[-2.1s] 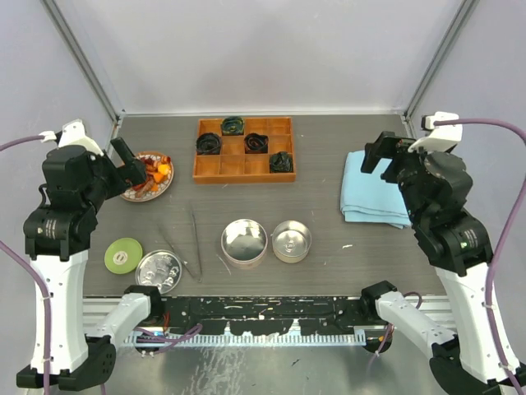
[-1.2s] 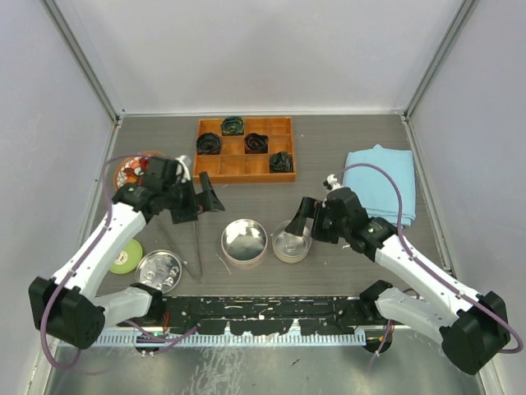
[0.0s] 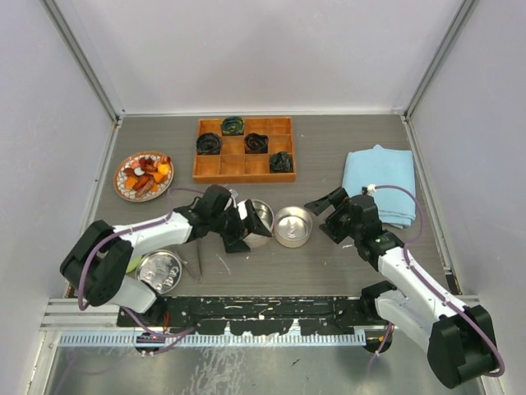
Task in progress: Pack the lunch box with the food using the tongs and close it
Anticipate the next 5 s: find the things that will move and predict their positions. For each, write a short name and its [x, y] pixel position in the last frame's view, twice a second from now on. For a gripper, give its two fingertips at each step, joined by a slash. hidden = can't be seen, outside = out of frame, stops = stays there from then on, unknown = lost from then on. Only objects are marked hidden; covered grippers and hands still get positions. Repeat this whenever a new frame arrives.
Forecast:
orange compartment tray: [244, 150] [244, 150] [244, 150] [253, 148] [269, 146] [273, 146] stops
patterned plate of food: [144, 176] [144, 176] [144, 176] [144, 176] [144, 176] [144, 176] [144, 176] [144, 176] [145, 175] [150, 171] [178, 161]
dark red sausage piece: [145, 163] [145, 163] [145, 163] hidden hidden [145, 163] [145, 163] [145, 163] [146, 162] [152, 158] [180, 147]
orange-red food piece: [141, 182] [141, 182] [141, 182] hidden hidden [141, 182] [141, 182] [141, 182] [142, 181] [147, 177] [176, 166]
robot's left gripper: [250, 248]/[270, 234] [217, 204]/[241, 194] [180, 170]/[201, 156] [188, 166]/[208, 154] [218, 164]/[236, 153] [200, 163]/[221, 153] [113, 171]/[133, 152] [105, 192]/[121, 170] [116, 190]/[130, 170] [129, 182]/[145, 164] [157, 173]/[173, 160]
robot's right gripper: [306, 205]/[320, 225] [315, 193]/[337, 206] [316, 198]/[340, 210] [317, 204]/[342, 215] [316, 206]/[341, 217] [316, 206]/[341, 217] [315, 207]/[340, 217] [315, 208]/[341, 217] stops

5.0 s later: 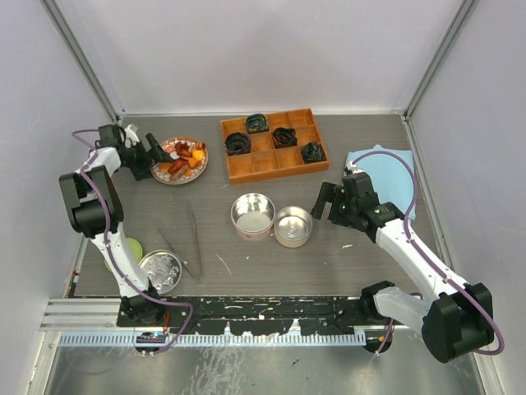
metal tongs: [184, 242] [184, 242] [184, 242] [184, 242] [188, 239] [193, 237] [197, 234] stops
robot's left gripper: [157, 173]/[173, 160] [148, 182]/[167, 166] [168, 235]/[194, 220] [177, 263]/[203, 246] [181, 261]/[206, 247] [183, 260]/[208, 248] [188, 252]/[211, 244] [193, 253]/[214, 241] [197, 255]/[216, 241] [194, 252]/[214, 238] [192, 250]/[213, 236]

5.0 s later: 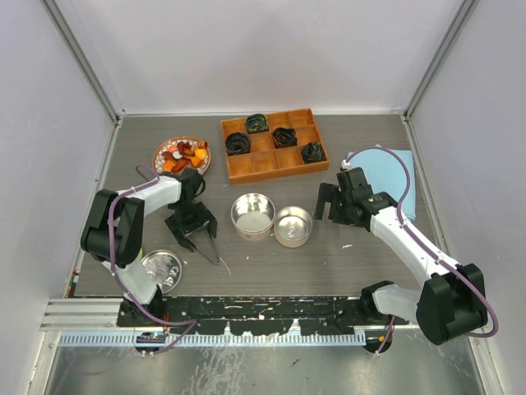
metal tongs: [198, 232] [197, 233] [170, 208] [160, 187] [159, 162] [164, 153] [167, 151] stops
robot's left gripper: [192, 249]/[213, 236] [194, 245]/[206, 237] [170, 234]/[184, 227] [156, 210]/[171, 205] [160, 178]/[174, 174] [158, 170]/[171, 166] [165, 164]/[176, 160] [167, 164]/[177, 160] [170, 162]/[180, 159] [172, 164]/[177, 163] [172, 164]/[176, 163]

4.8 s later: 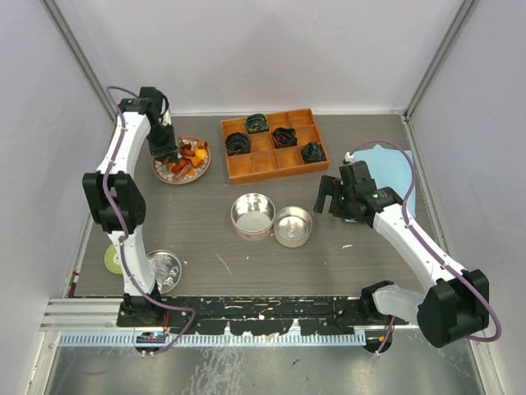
metal tongs: [171, 151] [168, 151] [174, 164] [225, 190] [266, 223] [277, 235] [279, 237] [279, 235] [256, 213] [194, 169] [175, 164]
dark red sausage piece: [182, 146] [181, 142] [189, 149] [243, 179] [287, 214] [295, 227] [301, 230] [304, 232] stops
robot's left gripper: [172, 164]/[177, 163] [168, 163]/[173, 162] [176, 174]/[181, 173] [240, 210]/[245, 210] [271, 236]/[276, 237] [273, 244]/[278, 245] [276, 248]/[284, 249] [275, 248]/[285, 249] [261, 225]/[272, 226] [192, 184]/[205, 181] [170, 179]/[183, 176]
robot's right gripper: [316, 208]/[343, 215] [315, 208]/[343, 215] [315, 208]/[343, 215] [320, 203]/[348, 212] [330, 198]/[358, 209] stops

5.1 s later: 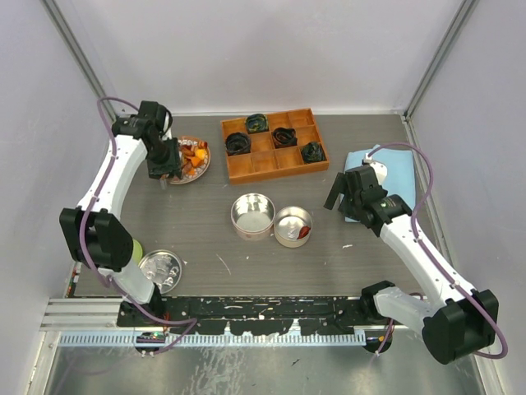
metal tongs: [171, 164] [166, 166] [166, 169] [167, 169] [166, 167] [165, 165] [176, 166] [233, 190] [258, 211] [269, 227] [275, 234]
orange-red food piece: [179, 165] [179, 165] [179, 165] [180, 164] [181, 162] [182, 156] [194, 153] [257, 177] [282, 196] [288, 210] [291, 219]
robot's left gripper: [167, 179]/[179, 177] [161, 182]/[173, 180] [164, 182]/[174, 180] [165, 183]/[173, 181] [165, 181]/[172, 179] [162, 175]/[169, 174] [171, 175]/[177, 173] [234, 197]/[240, 196] [262, 235]/[269, 236] [265, 238]/[272, 240] [265, 239]/[272, 243]

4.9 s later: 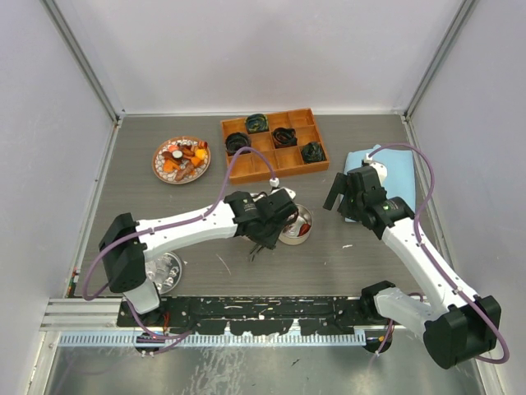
metal tongs: [275, 235] [278, 231] [281, 227] [279, 231] [277, 231] [276, 228] [277, 227] [280, 227] [271, 220] [236, 196] [201, 175]
robot's left gripper: [265, 240]/[272, 243] [262, 233]/[275, 239] [272, 231]/[281, 237] [268, 243]/[276, 248] [266, 236]/[274, 241] [263, 233]/[270, 237] [262, 229]/[269, 234] [270, 233]/[279, 239] [265, 232]/[274, 238] [230, 202]/[240, 204] [181, 181]/[192, 179]

